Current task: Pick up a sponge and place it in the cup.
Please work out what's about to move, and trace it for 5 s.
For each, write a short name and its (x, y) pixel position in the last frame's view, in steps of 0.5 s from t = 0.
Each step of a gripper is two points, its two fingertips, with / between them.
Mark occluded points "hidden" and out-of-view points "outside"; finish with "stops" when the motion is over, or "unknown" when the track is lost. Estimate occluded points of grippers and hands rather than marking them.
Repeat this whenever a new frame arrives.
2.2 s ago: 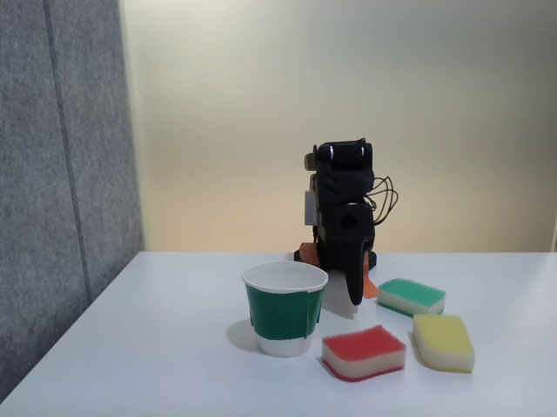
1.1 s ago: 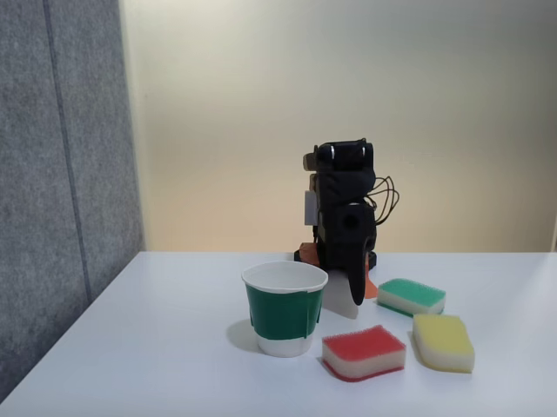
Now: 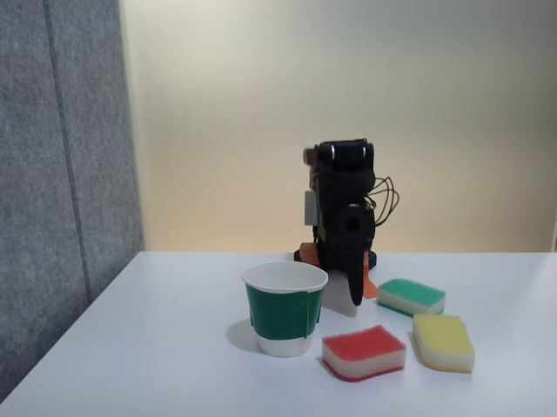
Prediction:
red sponge: (364, 353) (364, 353) (364, 353) (364, 353) (362, 353) (363, 357) (367, 349) (374, 291) (340, 264) (302, 251) (296, 266)
black robot gripper: (357, 304)/(355, 299) (364, 304)/(348, 283) (372, 303)/(342, 268) (385, 333)/(344, 289) (390, 355)/(348, 311) (389, 366)/(361, 331) (390, 360)/(374, 336) (399, 300)/(382, 280) (362, 273)/(349, 254) (321, 258)/(313, 239) (315, 256)/(310, 238)

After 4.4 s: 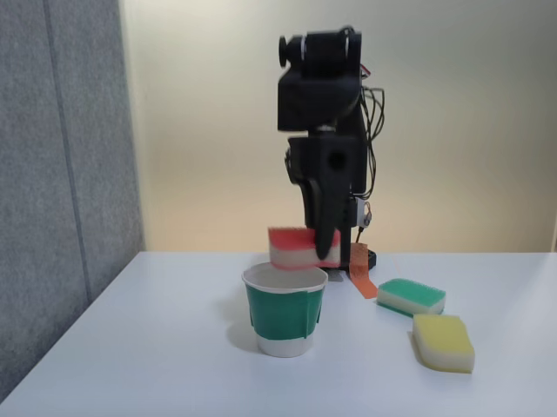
red sponge: (304, 248) (297, 263) (291, 278) (288, 284) stops
black robot gripper: (322, 258)/(313, 239) (317, 257)/(310, 238) (311, 255)/(308, 237) (340, 234)/(334, 223) (375, 264)/(368, 266) (370, 279)/(365, 273) (362, 296)/(358, 291) (356, 303)/(354, 298) stops

